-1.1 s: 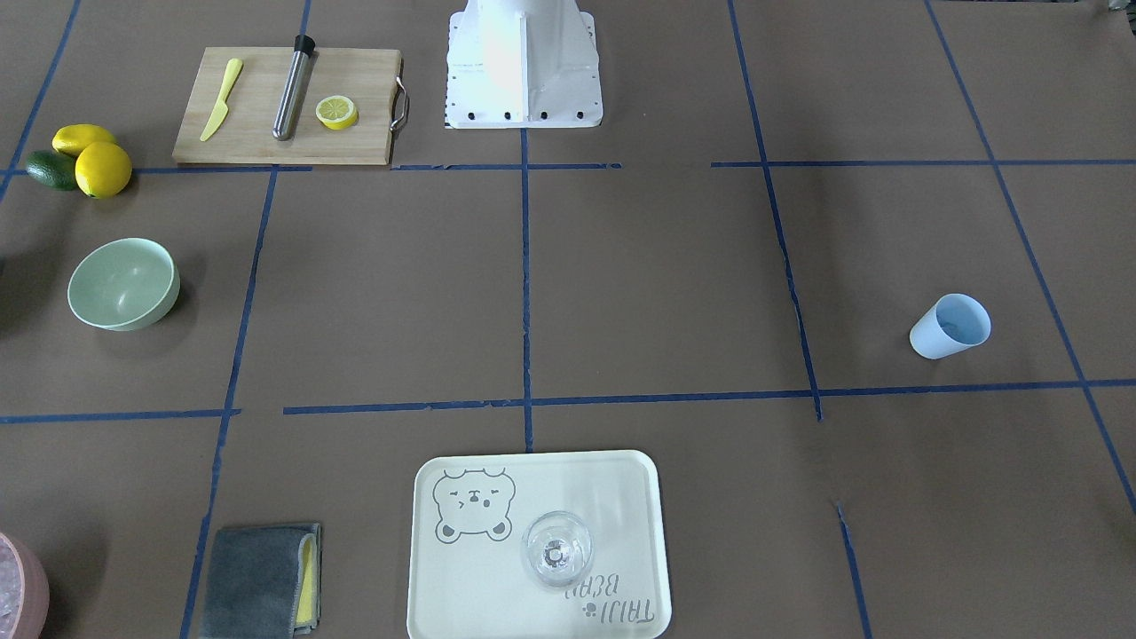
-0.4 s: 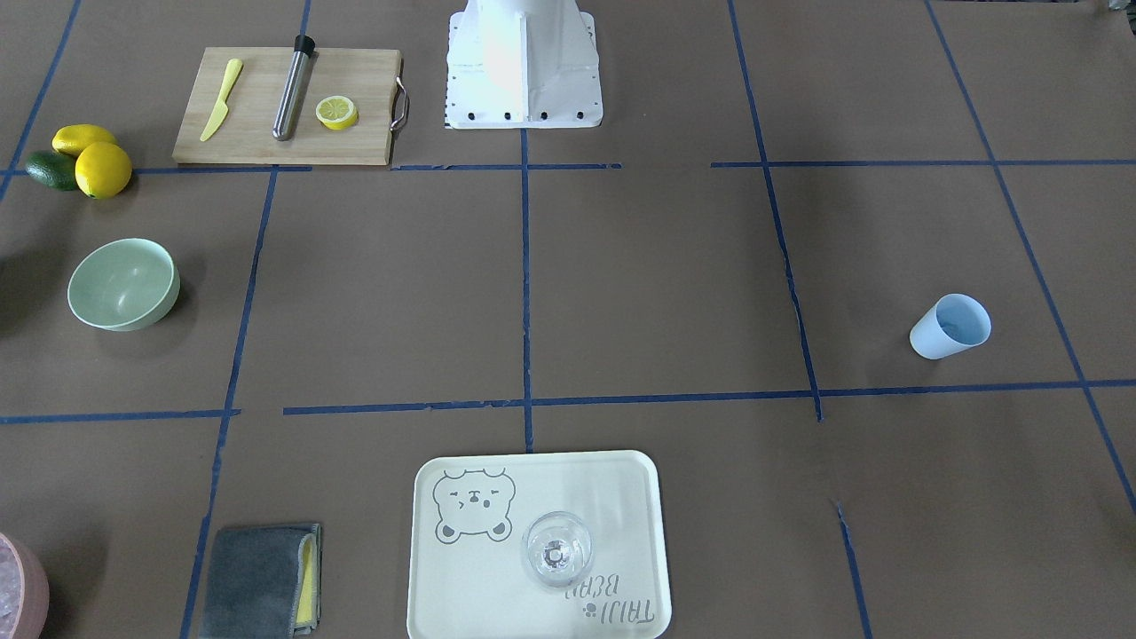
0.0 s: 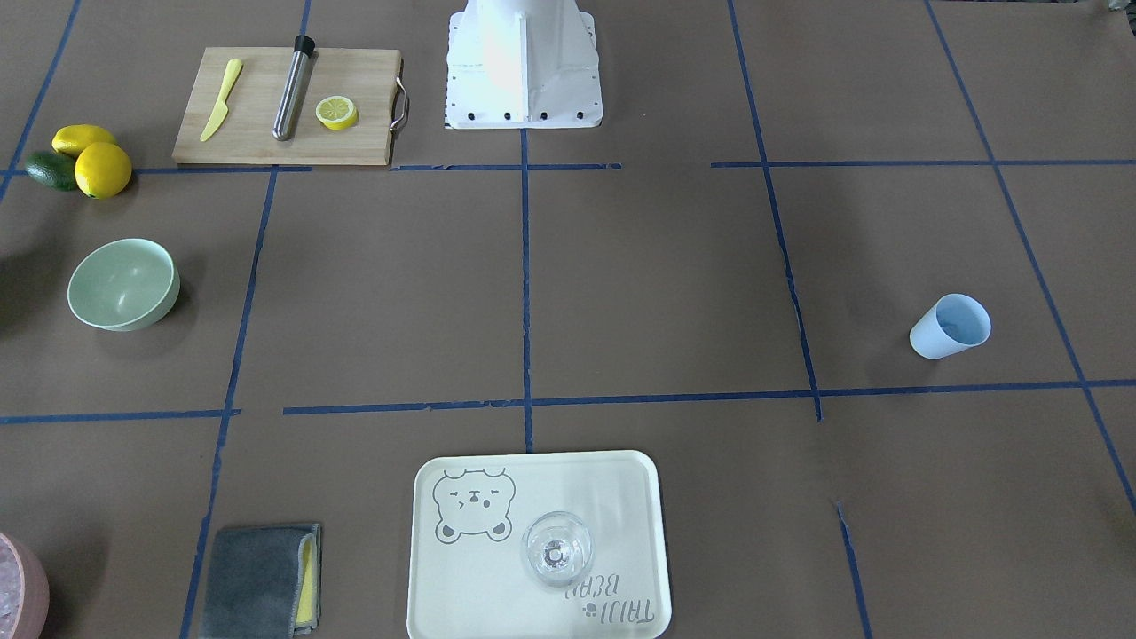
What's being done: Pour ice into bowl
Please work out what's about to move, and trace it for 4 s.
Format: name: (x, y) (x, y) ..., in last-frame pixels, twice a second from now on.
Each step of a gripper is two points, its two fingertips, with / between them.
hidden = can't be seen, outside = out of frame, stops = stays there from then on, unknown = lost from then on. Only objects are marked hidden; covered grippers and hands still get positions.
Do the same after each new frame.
pale green bowl: (124, 284) (124, 284) (124, 284) (124, 284) (124, 284) (124, 284) (137, 281) (161, 275) (186, 270)
robot's left gripper: outside outside/(1134, 238) outside/(1055, 229) (1127, 233)/(1045, 224) (1130, 228)/(1046, 219) (1127, 228)/(1044, 218) (1126, 229)/(1043, 219) (1120, 229)/(1038, 219) (1077, 233)/(1000, 223)
robot's right gripper: outside outside outside (103, 331)/(39, 334) (120, 302)/(60, 303) (113, 290)/(53, 290) (119, 289)/(79, 290) (107, 288)/(104, 288) (138, 277)/(136, 278)

